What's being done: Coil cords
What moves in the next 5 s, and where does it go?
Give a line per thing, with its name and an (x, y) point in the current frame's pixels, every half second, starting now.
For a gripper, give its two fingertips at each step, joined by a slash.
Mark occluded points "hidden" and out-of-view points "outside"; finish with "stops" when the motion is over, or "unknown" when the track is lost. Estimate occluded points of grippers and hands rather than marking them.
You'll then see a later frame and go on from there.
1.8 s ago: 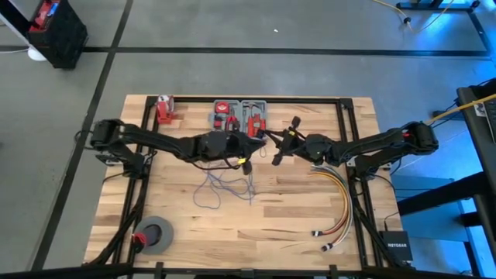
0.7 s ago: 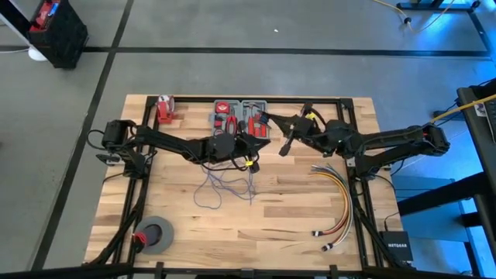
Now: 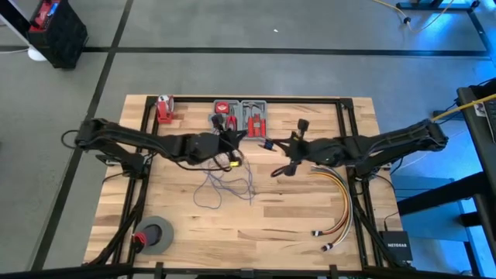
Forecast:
black spool with blue windings: (268, 145) (255, 136) (252, 129) (257, 122) (259, 123) (261, 127) (260, 136) (252, 127) (254, 121) (260, 115) (263, 121)
robot's left gripper: (247, 129)/(247, 129) (257, 143)/(257, 143) (262, 143)/(262, 143) (262, 142)/(262, 142) (262, 144)/(262, 144) (244, 129)/(244, 129) (238, 125)/(238, 125) (258, 145)/(258, 145) (263, 142)/(263, 142) (264, 143)/(264, 143) (249, 136)/(249, 136)
robot's right gripper: (273, 142)/(273, 142) (261, 131)/(261, 131) (259, 124)/(259, 123) (265, 118)/(265, 118) (266, 111)/(266, 111) (270, 126)/(270, 126) (265, 132)/(265, 131) (255, 123)/(255, 122) (261, 118)/(262, 118) (270, 109)/(270, 108) (270, 117)/(270, 117)

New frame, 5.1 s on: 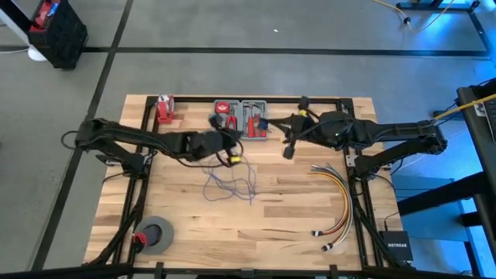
thin blue wire: (230, 177) (230, 174) (232, 175) (233, 175) (243, 170) (244, 170) (244, 170) (243, 170) (243, 170) (239, 172) (233, 170)
black spool with blue windings: (263, 124) (258, 129) (256, 124) (254, 119) (266, 108) (267, 109) (266, 110) (265, 111) (265, 110) (265, 127) (268, 140)
robot's left gripper: (242, 130)/(242, 131) (237, 129)/(237, 129) (257, 141)/(257, 141) (262, 141)/(262, 141) (262, 144)/(262, 144) (265, 147)/(265, 153) (273, 145)/(274, 152) (275, 143)/(276, 151) (275, 147)/(275, 148) (258, 135)/(258, 135) (233, 125)/(233, 125)
robot's right gripper: (268, 123)/(268, 122) (263, 124)/(263, 124) (254, 120)/(254, 119) (262, 114)/(262, 114) (275, 102)/(275, 102) (275, 105)/(275, 105) (273, 107)/(273, 107) (273, 106)/(273, 106) (273, 106)/(273, 106) (273, 125)/(273, 125) (273, 136)/(273, 135)

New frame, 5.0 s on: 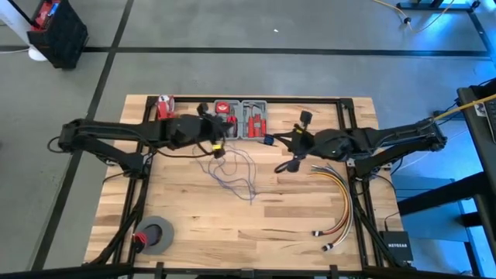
black spool with blue windings: (268, 140) (258, 126) (249, 122) (256, 123) (264, 114) (265, 127) (263, 131) (261, 127) (258, 124) (258, 120) (262, 116)
robot's left gripper: (233, 125)/(233, 125) (245, 137)/(245, 137) (263, 144)/(263, 145) (262, 140)/(262, 141) (262, 143)/(262, 143) (245, 127)/(245, 127) (240, 128)/(240, 128) (253, 140)/(253, 140) (261, 143)/(261, 143) stops
robot's right gripper: (273, 136)/(273, 135) (263, 122)/(263, 122) (255, 119)/(255, 119) (263, 119)/(263, 119) (273, 111)/(273, 111) (271, 125)/(271, 125) (267, 130)/(267, 130) (259, 123)/(259, 122) (259, 120)/(259, 119) (268, 115)/(268, 114) (268, 114)/(269, 114)

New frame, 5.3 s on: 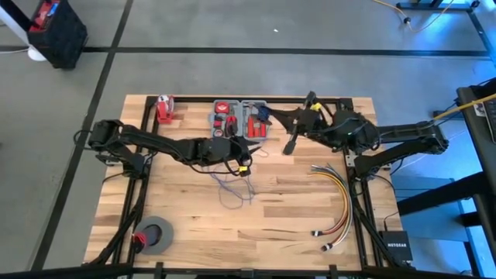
black spool with blue windings: (263, 114) (262, 116) (261, 118) (261, 123) (261, 131) (255, 129) (248, 125) (253, 123) (259, 122) (264, 121) (267, 121)
robot's left gripper: (260, 143)/(261, 147) (260, 142)/(261, 147) (260, 144)/(261, 148) (249, 137)/(249, 137) (228, 124)/(228, 124) (238, 133)/(238, 133) (253, 140)/(253, 140) (260, 142)/(260, 142) (260, 142)/(260, 142) (259, 143)/(259, 143) (254, 139)/(254, 139)
robot's right gripper: (270, 112)/(270, 112) (269, 114)/(269, 114) (268, 114)/(268, 114) (267, 121)/(267, 121) (267, 130)/(267, 130) (258, 124)/(258, 123) (251, 120)/(251, 120) (253, 117)/(253, 116) (265, 118)/(265, 118) (273, 113)/(273, 113) (276, 115)/(276, 114)

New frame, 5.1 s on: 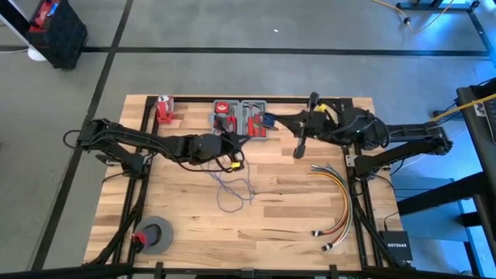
black spool with blue windings: (268, 121) (262, 130) (260, 133) (261, 132) (249, 126) (246, 122) (250, 119) (255, 126) (261, 136) (256, 134) (250, 130)
robot's left gripper: (250, 135)/(251, 135) (239, 124)/(239, 124) (234, 124)/(234, 124) (237, 124)/(237, 124) (249, 132)/(250, 132) (257, 138)/(257, 139) (256, 138)/(256, 138) (255, 139)/(255, 140) (246, 127)/(246, 127) (239, 124)/(239, 125) (250, 132)/(250, 133)
robot's right gripper: (275, 119)/(276, 118) (270, 127)/(271, 127) (266, 127)/(266, 126) (266, 127)/(266, 127) (254, 123)/(254, 122) (251, 117)/(252, 117) (259, 115)/(259, 115) (262, 111)/(262, 110) (266, 130)/(266, 130) (270, 128)/(270, 128) (257, 123)/(257, 122)

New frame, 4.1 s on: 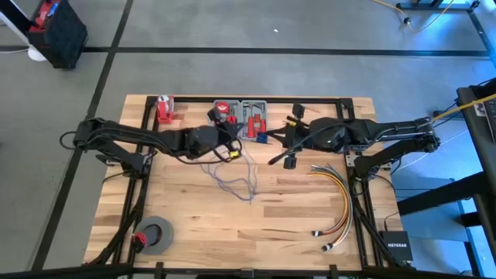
black spool with blue windings: (262, 138) (255, 134) (248, 129) (244, 124) (248, 120) (253, 129) (262, 135) (256, 128) (248, 125) (243, 121) (248, 111)
robot's left gripper: (243, 122)/(244, 123) (241, 128)/(241, 129) (252, 135)/(253, 135) (257, 136)/(257, 137) (257, 137)/(257, 137) (252, 133)/(253, 134) (233, 119)/(234, 119) (244, 131)/(244, 132) (258, 139)/(258, 140) stops
robot's right gripper: (267, 133)/(267, 133) (270, 126)/(270, 125) (254, 122)/(254, 122) (250, 118)/(250, 118) (257, 112)/(257, 111) (261, 124)/(261, 124) (270, 132)/(270, 132) (263, 123)/(264, 123) (251, 121)/(251, 121) (250, 117)/(250, 117) (258, 102)/(258, 102)

